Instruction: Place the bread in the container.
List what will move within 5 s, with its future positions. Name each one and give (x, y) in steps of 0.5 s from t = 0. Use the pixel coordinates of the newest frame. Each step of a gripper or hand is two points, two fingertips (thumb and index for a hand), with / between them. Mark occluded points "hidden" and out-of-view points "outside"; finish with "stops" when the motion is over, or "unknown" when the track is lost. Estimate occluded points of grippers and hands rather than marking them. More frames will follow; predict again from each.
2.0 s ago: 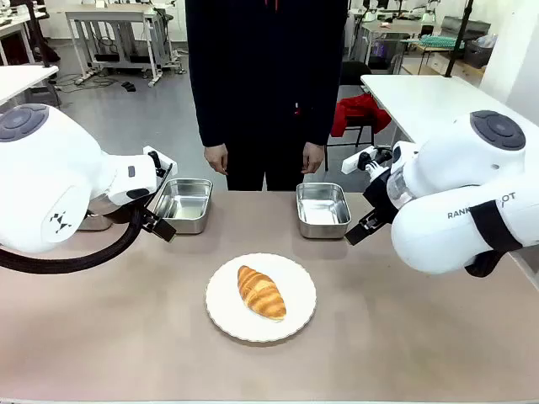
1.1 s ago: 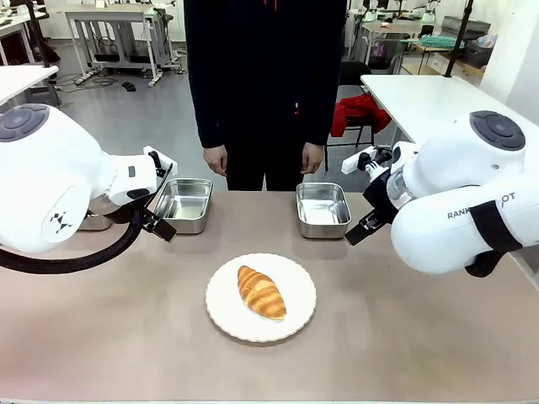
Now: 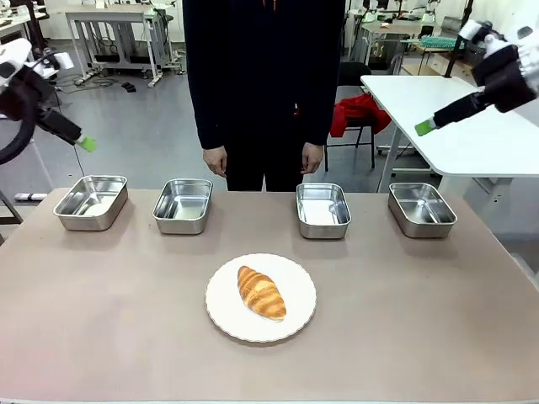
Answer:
robot's left gripper: (92, 149)/(77, 141) (88, 149)/(76, 141) (54, 129)/(39, 122) (3, 111)/outside (2, 111)/outside outside outside outside stops
robot's right gripper: (435, 129)/(417, 132) (436, 133)/(420, 138) (483, 116)/(472, 126) outside outside outside outside outside stops

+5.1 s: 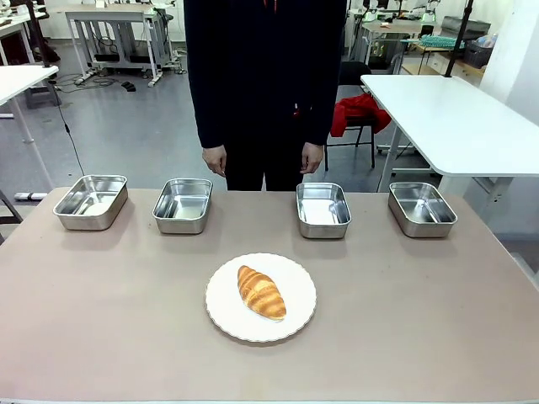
hand on the left: (223, 171)/(224, 177) (224, 171)/(224, 177) (225, 171)/(225, 177) (225, 171)/(226, 177) (224, 170)/(225, 176) (224, 170)/(225, 176) (199, 168)/(194, 176) (168, 166)/(156, 176) (138, 164)/(118, 176) (131, 163)/(111, 176) (131, 163)/(110, 176)
hand on the right: (304, 167)/(302, 173) (304, 167)/(302, 173) (305, 167)/(302, 173) (306, 167)/(303, 173) (305, 167)/(302, 173) (304, 167)/(302, 173) (311, 166)/(309, 172) (320, 163)/(318, 169) (328, 161)/(327, 167) (332, 161)/(330, 167) (328, 162)/(325, 168)

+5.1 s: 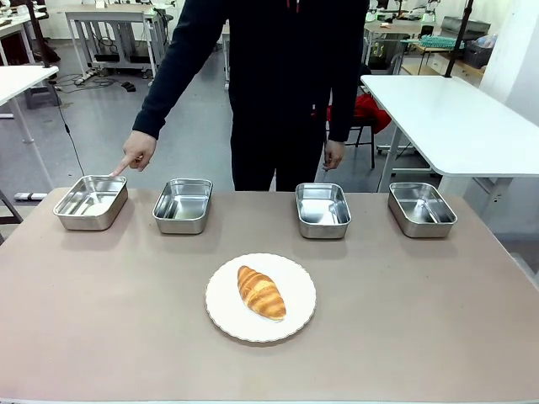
hand on the right: (327, 162)/(324, 168) (315, 165)/(312, 170) (306, 166)/(303, 172) stops
robot's left gripper: outside outside (37, 97)/(20, 98) (182, 172)/(148, 174) (210, 213)/(173, 214) (220, 217)/(181, 218) (266, 251)/(216, 264) (285, 259)/(242, 280) (282, 273)/(240, 292) (280, 276)/(241, 296) (282, 285)/(243, 302)

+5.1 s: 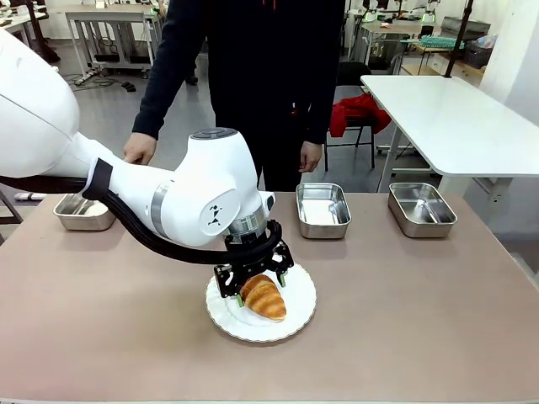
croissant: (261, 293) (259, 286) (257, 279) (232, 261) (155, 240) (137, 241) (109, 214) (83, 188) (91, 187) (91, 192) (88, 198)
robot's left gripper: (283, 286)/(244, 303) (273, 294)/(246, 304) (271, 292)/(248, 301) (249, 256)/(225, 264) (153, 241)/(130, 242) (159, 241)/(135, 242) (119, 204)/(99, 204) (91, 187)/(74, 184) (107, 187)/(85, 183) (111, 185)/(85, 180) (112, 185)/(88, 181)

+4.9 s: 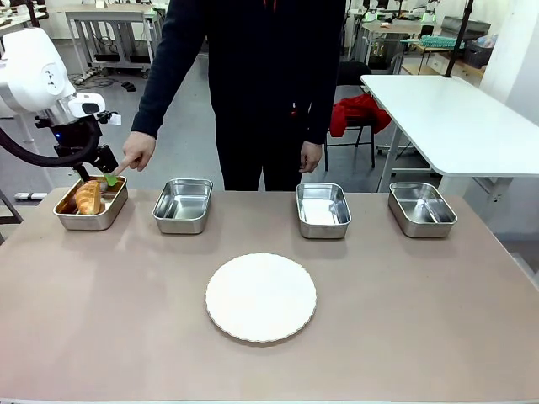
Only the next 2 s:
hand on the left: (132, 165)/(111, 176) (131, 165)/(111, 176) (161, 164)/(150, 170) (214, 162)/(212, 167) (221, 166)/(215, 167)
robot's left gripper: (112, 185)/(87, 180) (112, 185)/(88, 181) (111, 175)/(86, 170) (90, 162)/(59, 156) (71, 202)/(35, 197)

